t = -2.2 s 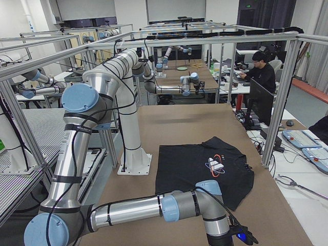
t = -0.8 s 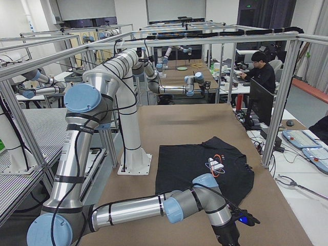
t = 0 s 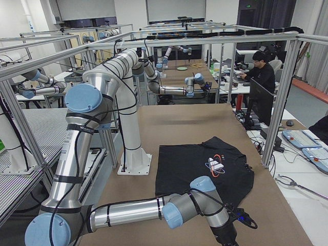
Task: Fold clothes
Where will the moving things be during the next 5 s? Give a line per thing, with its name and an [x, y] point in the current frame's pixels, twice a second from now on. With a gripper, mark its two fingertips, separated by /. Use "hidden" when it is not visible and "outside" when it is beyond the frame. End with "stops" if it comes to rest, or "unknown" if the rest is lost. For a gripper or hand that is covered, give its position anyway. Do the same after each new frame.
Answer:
left gripper: [207, 96]/[208, 94] [211, 107]/[211, 105] [214, 118]/[214, 116] [215, 128]/[215, 125] [215, 135]/[215, 132] [215, 137]/[216, 136] [216, 138]/[217, 137] [218, 137]/[218, 136] [220, 136]/[220, 135] [220, 140]/[220, 139] [218, 146]/[219, 145]
right gripper: [238, 245]/[238, 245] [249, 245]/[248, 244] [253, 241]/[252, 238] [244, 227]/[244, 222] [239, 218]/[240, 213] stops

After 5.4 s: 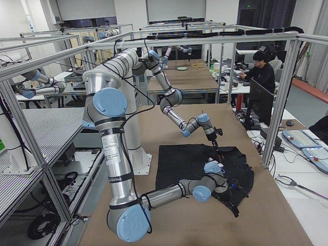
right gripper: [237, 217]/[237, 212] [238, 214]/[238, 209] [239, 211]/[239, 206] [239, 209]/[240, 204] [237, 211]/[238, 208] [234, 212]/[236, 210] [233, 207]/[234, 205] [231, 198]/[232, 197] [227, 181]/[228, 180] [224, 166]/[225, 165] [220, 166]/[221, 164]

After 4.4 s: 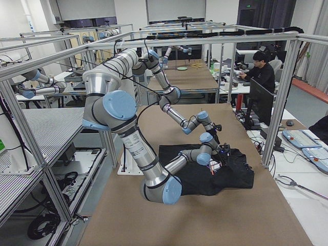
left gripper: [219, 147]/[219, 144] [219, 147]/[219, 144] [213, 145]/[213, 142] [206, 142]/[206, 140] [198, 140]/[198, 138] [185, 141]/[185, 138] [172, 142]/[172, 139] [162, 143]/[162, 140] [160, 145]/[161, 142] stops
right gripper: [224, 166]/[225, 165] [220, 166]/[222, 164] [212, 167]/[214, 165] [204, 169]/[205, 166] [195, 171]/[196, 167] [181, 180]/[182, 177] [167, 190]/[168, 187] [156, 197]/[158, 194] stops

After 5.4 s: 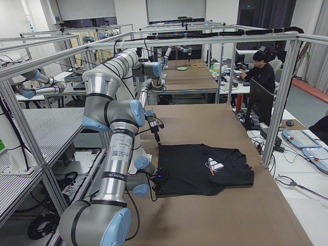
left gripper: [159, 146]/[160, 145] [160, 146]/[160, 145] [161, 146]/[161, 145] [161, 145]/[161, 144] [161, 145]/[161, 144] [160, 145]/[161, 144] [160, 145]/[161, 144] [160, 145]/[161, 144] [160, 145]/[161, 144] [165, 141]/[165, 140] [171, 136]/[172, 135]
right gripper: [157, 197]/[159, 194] [157, 197]/[159, 194] [157, 197]/[159, 194] [157, 197]/[159, 194] [157, 197]/[159, 194] [156, 198]/[159, 194] [156, 200]/[158, 196] [155, 199]/[157, 196] [155, 196]/[157, 194] [158, 190]/[159, 189] [164, 183]/[165, 182]

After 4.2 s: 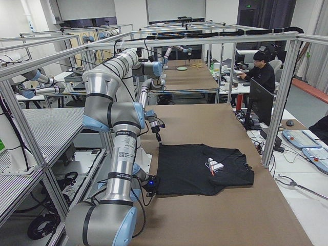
black T-shirt: [203, 170] [204, 168] [205, 167] [203, 164] [199, 160] [191, 160] [181, 163] [183, 164] [188, 165] [189, 166] [191, 167]
left gripper: [160, 145]/[161, 144] [167, 139]/[168, 138] [174, 133]/[175, 132] [171, 128]/[172, 127] [165, 124]/[166, 123] [162, 122]/[163, 121] [162, 121]/[163, 120] [175, 123]/[176, 121] [191, 126]/[192, 125] [198, 132]/[199, 131] [205, 138]/[206, 137]
right gripper: [155, 195]/[156, 194] [161, 187]/[162, 186] [166, 180]/[167, 179] [164, 173]/[165, 172] [160, 167]/[161, 166] [156, 163]/[157, 162] [151, 161]/[152, 160] [162, 164]/[163, 163] [177, 168]/[178, 167] [187, 176]/[188, 175] [197, 183]/[198, 182]

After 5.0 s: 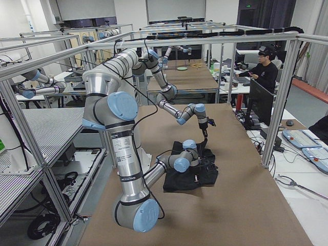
black T-shirt: [191, 167] [191, 168] [191, 168] [191, 168] [191, 168] [191, 168] [190, 167] [192, 166] [200, 163] [207, 161] [213, 160]
left gripper: [206, 139]/[207, 138] [201, 137]/[202, 136] [197, 135]/[198, 133] [189, 137]/[191, 135] [178, 142]/[181, 140] [176, 143]/[178, 142] [177, 141]/[178, 140] [183, 139]/[184, 138] [200, 139]/[201, 139] [217, 139]/[218, 139] [230, 141]/[231, 140]

